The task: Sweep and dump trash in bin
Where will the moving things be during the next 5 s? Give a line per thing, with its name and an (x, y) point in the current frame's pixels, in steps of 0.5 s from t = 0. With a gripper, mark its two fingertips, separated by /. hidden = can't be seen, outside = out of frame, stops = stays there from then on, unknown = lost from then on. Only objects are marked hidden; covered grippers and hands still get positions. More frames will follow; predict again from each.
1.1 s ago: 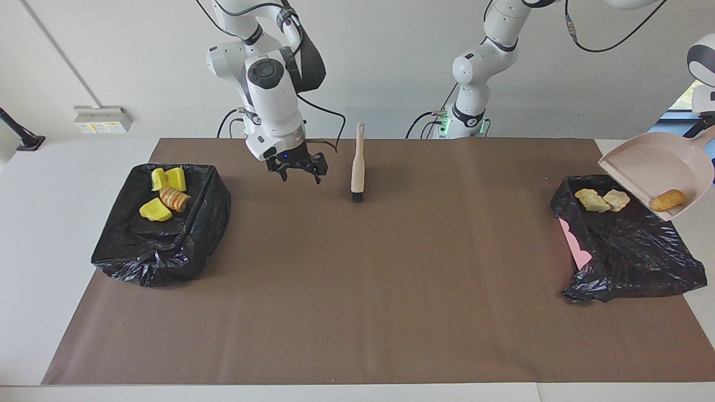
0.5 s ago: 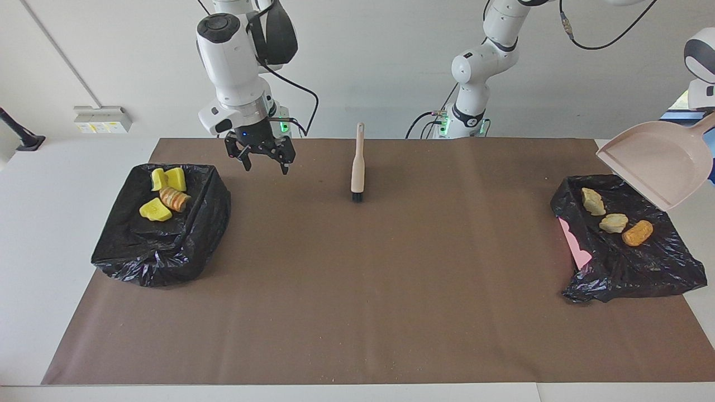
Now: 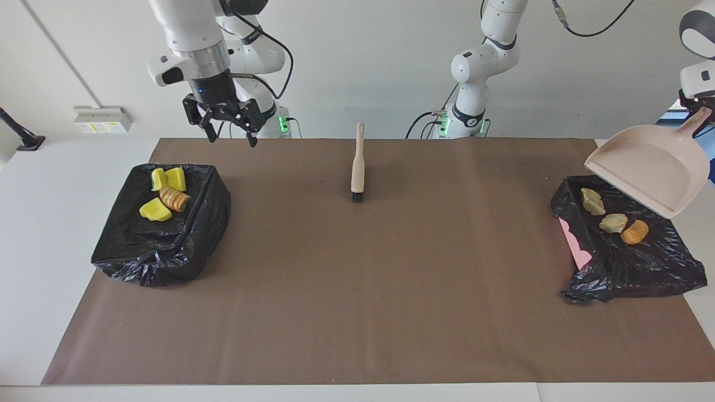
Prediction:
pink dustpan: (652, 166) (562, 218) (482, 247) (424, 264) (376, 280) (364, 288) stops
robot's left gripper: (693, 116)/(707, 122) (580, 165)/(593, 169) (483, 194)/(495, 197) (408, 217)/(420, 218) (372, 233)/(383, 235) (363, 238)/(374, 239) (355, 236)/(371, 238) (350, 235)/(379, 237) (406, 228)/(438, 225) (484, 197)/(520, 195) (568, 134)/(611, 136)
robot's right gripper: (215, 141)/(253, 145) (129, 116)/(170, 119) (135, 122)/(176, 124) (138, 123)/(179, 124) stops

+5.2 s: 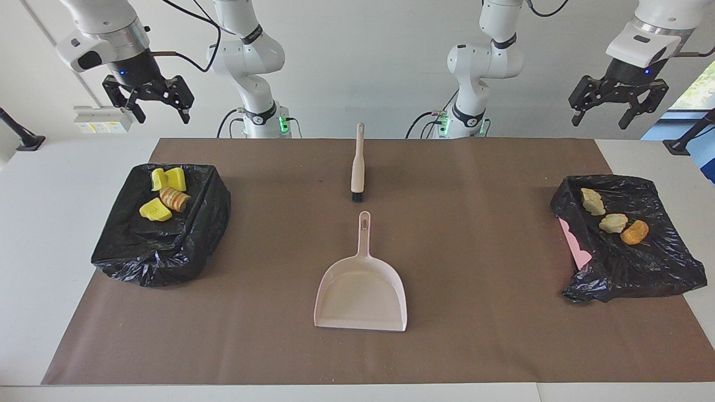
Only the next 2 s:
robot's left gripper: (578, 124)/(622, 126) (582, 126)/(625, 130) (578, 121)/(620, 125) (575, 124)/(617, 126) (562, 124)/(604, 126)

